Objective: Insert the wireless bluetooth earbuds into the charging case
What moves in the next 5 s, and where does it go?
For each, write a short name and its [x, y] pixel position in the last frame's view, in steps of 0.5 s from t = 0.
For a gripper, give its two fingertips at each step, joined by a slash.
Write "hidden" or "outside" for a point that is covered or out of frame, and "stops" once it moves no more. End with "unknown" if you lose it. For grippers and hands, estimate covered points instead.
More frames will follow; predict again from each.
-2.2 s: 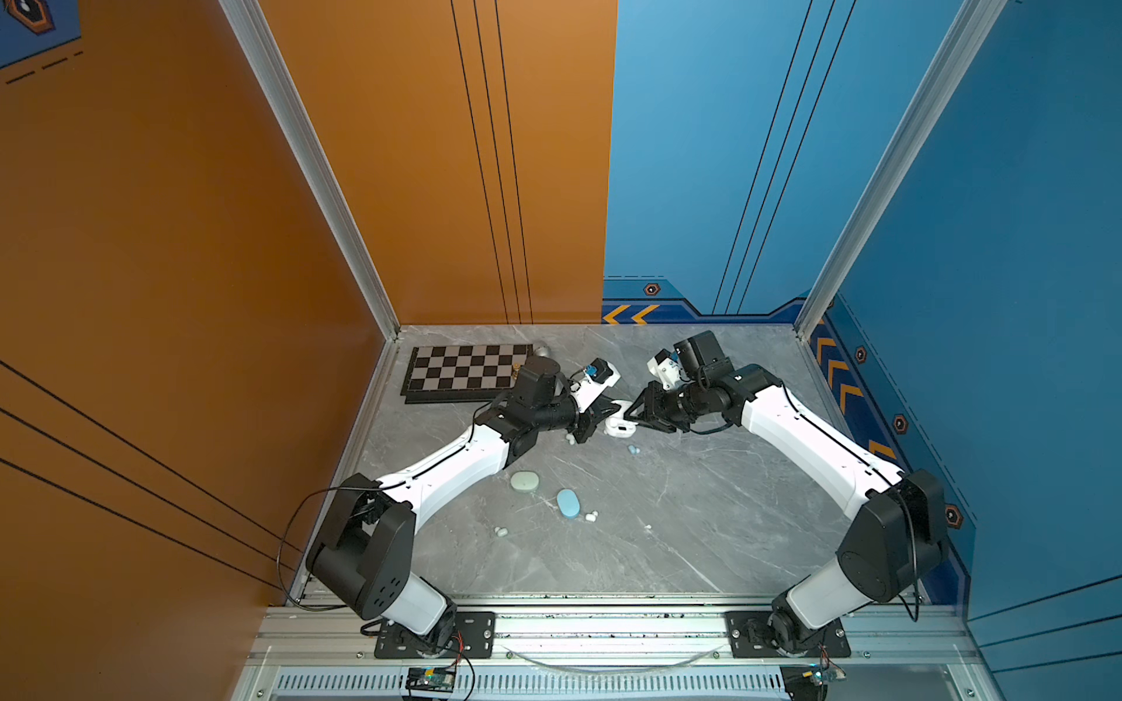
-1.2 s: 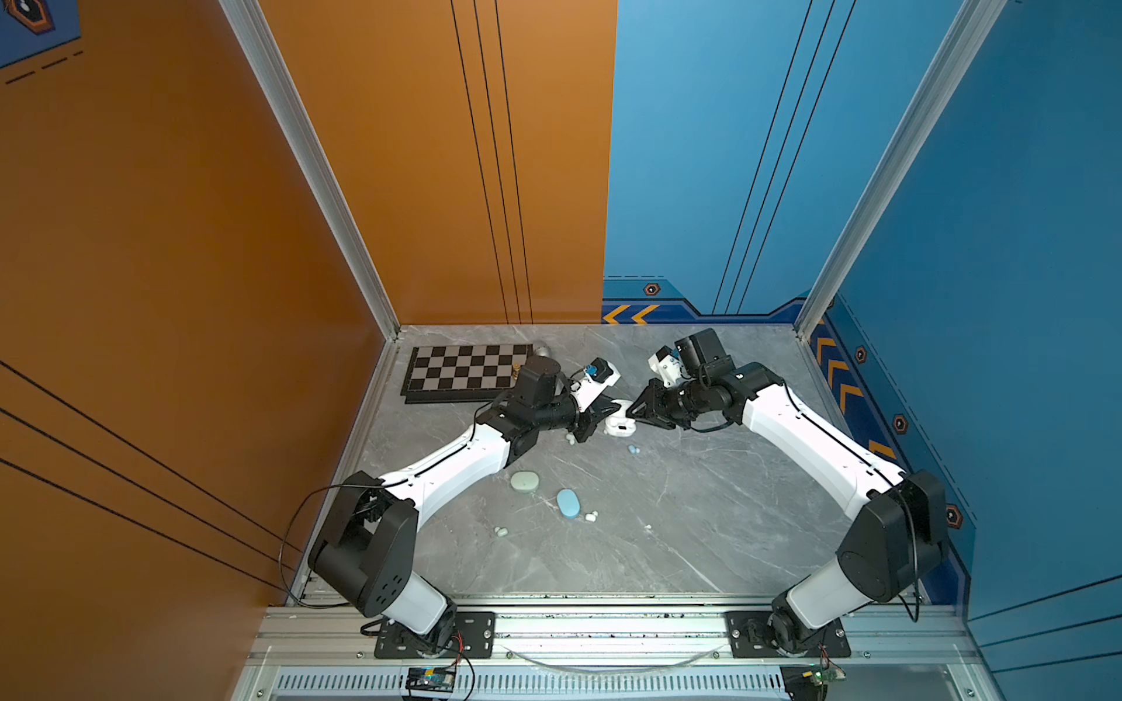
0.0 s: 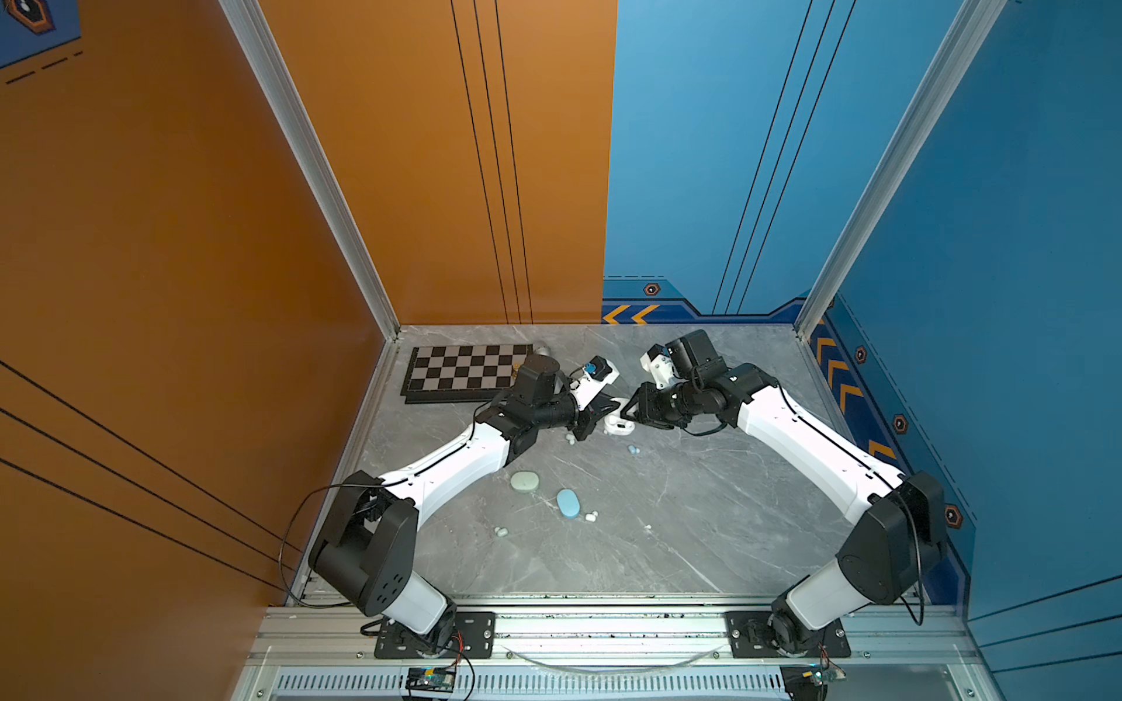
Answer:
white charging case: [619, 419] [619, 419] [603, 405] [565, 397] [543, 404] [540, 408] [540, 408] [557, 399] [589, 380] [619, 368] [622, 369]
white earbud: [622, 421] [622, 422] [607, 410] [569, 402] [547, 409] [545, 414] [545, 414] [562, 404] [593, 386] [622, 375] [626, 375]
white earbud: [591, 515] [591, 515] [591, 515] [591, 515] hidden hidden hidden hidden [619, 405] [619, 375] [618, 364]
robot's left gripper: [617, 402]/[619, 406] [617, 402]/[619, 406] [607, 395]/[609, 398] [549, 373]/[552, 375] [529, 393]/[532, 396] [527, 394]/[531, 396] [527, 394]/[531, 396] [536, 392]/[539, 394] [581, 368]/[584, 370] [613, 356]/[616, 358] [617, 357]/[620, 359]
robot's right gripper: [621, 415]/[631, 418] [619, 411]/[628, 413] [635, 399]/[643, 401] [603, 524]/[607, 511] [582, 527]/[583, 513] [585, 522]/[585, 509] [587, 522]/[587, 514] [594, 490]/[595, 485] [621, 404]/[624, 403] [622, 373]/[625, 373] [623, 359]/[626, 360]

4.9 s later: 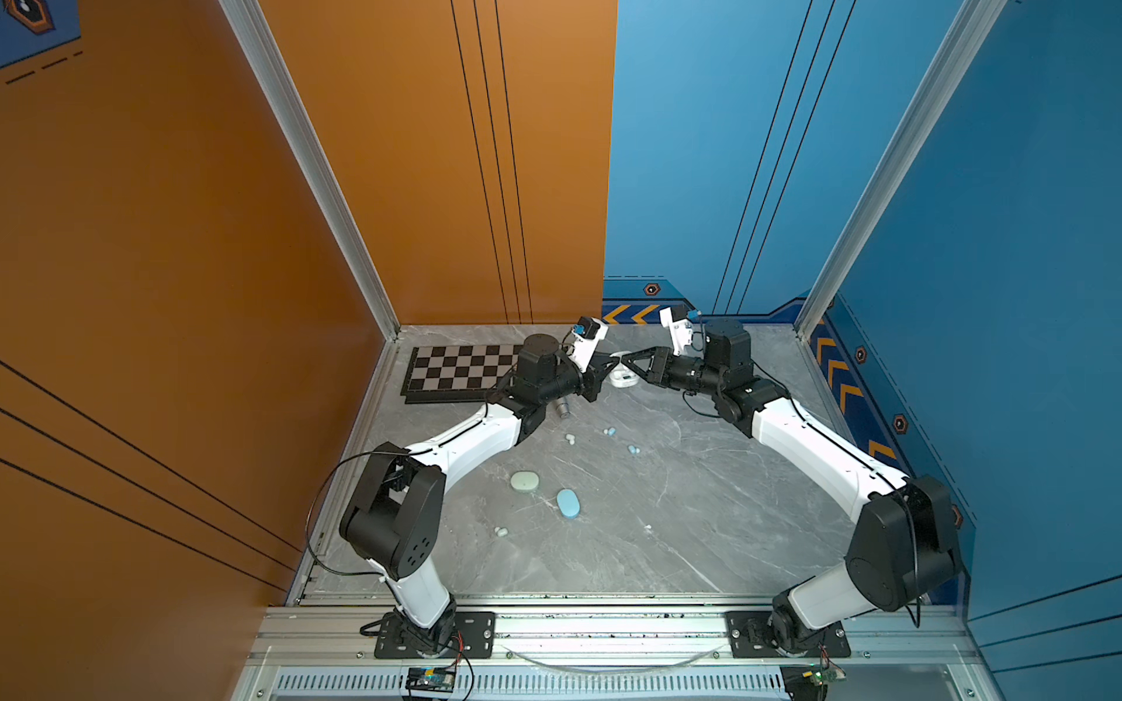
robot's right gripper: [624, 359]/[626, 360] [617, 361]/[620, 362] [617, 363]/[620, 364] [617, 359]/[624, 361] [624, 344]/[633, 346] [644, 342]/[654, 345] [639, 347]/[652, 350] [628, 352]/[642, 355] stops

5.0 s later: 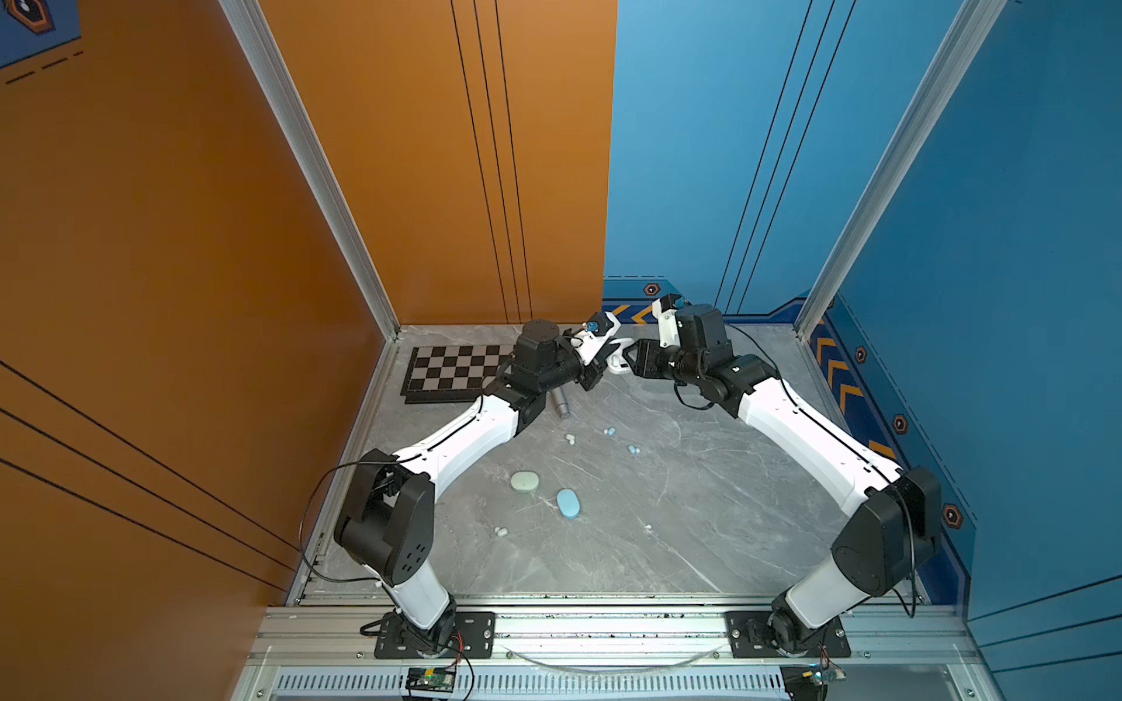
white charging case: [621, 358] [642, 375] [685, 456] [695, 461] [704, 467] stops
white earbud: [624, 363] [645, 380] [687, 461] [697, 467] [708, 473] stops
white earbud: [617, 363] [636, 380] [680, 461] [690, 467] [701, 474] stops
robot's left gripper: [615, 341]/[617, 344] [638, 361]/[641, 364] [685, 439]/[687, 443] [706, 442]/[707, 445] [712, 450]/[714, 454] [709, 455]/[713, 465] [659, 363]/[692, 395] [550, 377]/[583, 378] [551, 402]/[585, 399] [536, 411]/[574, 404] [538, 411]/[576, 405]
robot's right gripper: [625, 352]/[643, 353] [715, 329]/[732, 339] [738, 406]/[752, 420] [736, 415]/[750, 430] [732, 415]/[749, 432] [736, 417]/[753, 435] [751, 410]/[794, 437] [743, 427]/[777, 455] [693, 450]/[732, 471] [696, 456]/[735, 477] [700, 473]/[740, 493]

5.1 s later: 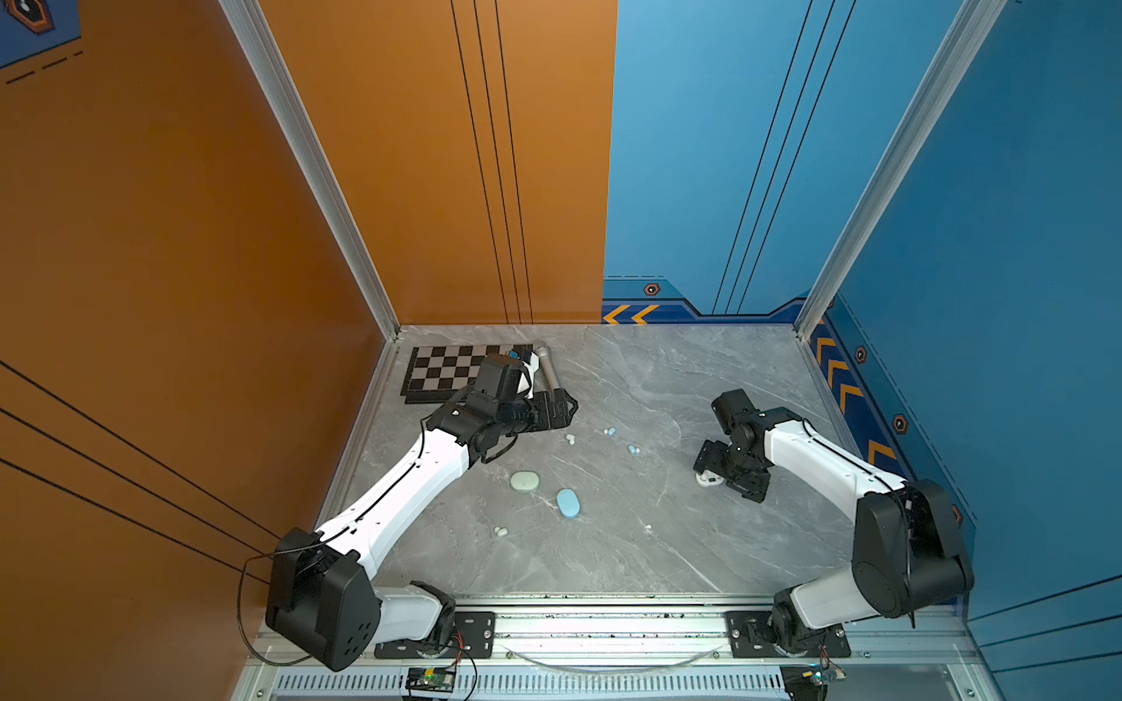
pale green charging case: [524, 480] [524, 480] [524, 480] [524, 480] [524, 480] hidden hidden hidden hidden [607, 345] [610, 338]
robot's left gripper: [538, 411]/[577, 405] [544, 409]/[583, 406] [545, 409]/[584, 407] [540, 404]/[580, 403] [510, 414]/[551, 417] [484, 420]/[529, 422] [485, 422]/[530, 423] [476, 420]/[522, 419] [487, 385]/[531, 384] [556, 348]/[595, 356] [584, 336]/[624, 349]
robot's right gripper: [702, 474]/[742, 494] [713, 450]/[746, 481] [707, 462]/[738, 491] [664, 450]/[698, 462] [562, 477]/[578, 455] [514, 488]/[526, 460] [516, 485]/[523, 467] [518, 473]/[529, 461] [584, 353]/[593, 364] [606, 330]/[607, 345] [618, 320]/[617, 337]

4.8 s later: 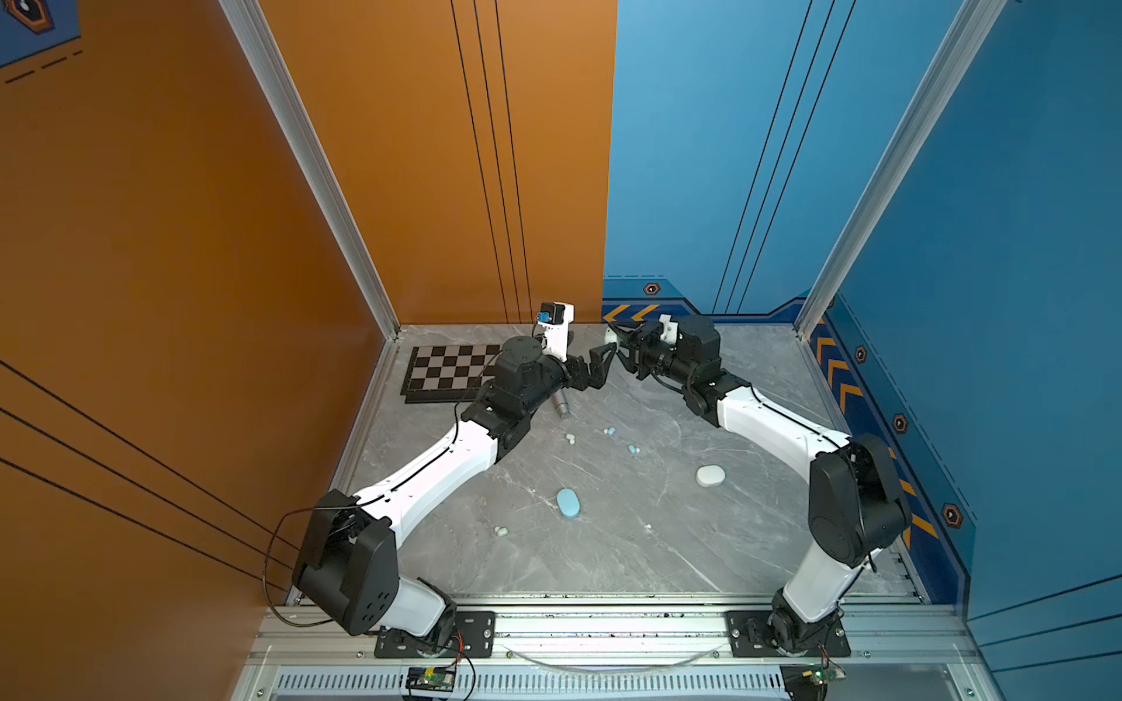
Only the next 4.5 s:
pale green charging case: [610, 338] [610, 337] [609, 336] [607, 338] [589, 363] [581, 405] [581, 418] stops
robot's left gripper: [575, 334]/[615, 346] [592, 335]/[631, 349] [598, 337]/[620, 345] [604, 339]/[615, 344] [580, 354]/[589, 359] [572, 414]/[577, 415] [579, 425]/[584, 425] [581, 426]/[586, 426] stops
robot's right gripper: [611, 325]/[611, 341] [615, 322]/[615, 338] [606, 326]/[606, 342] [608, 324]/[608, 342] [629, 347]/[641, 354] [625, 456]/[629, 425] [594, 435]/[598, 403] [588, 434]/[590, 412] [586, 435]/[589, 414] [579, 442]/[581, 417]

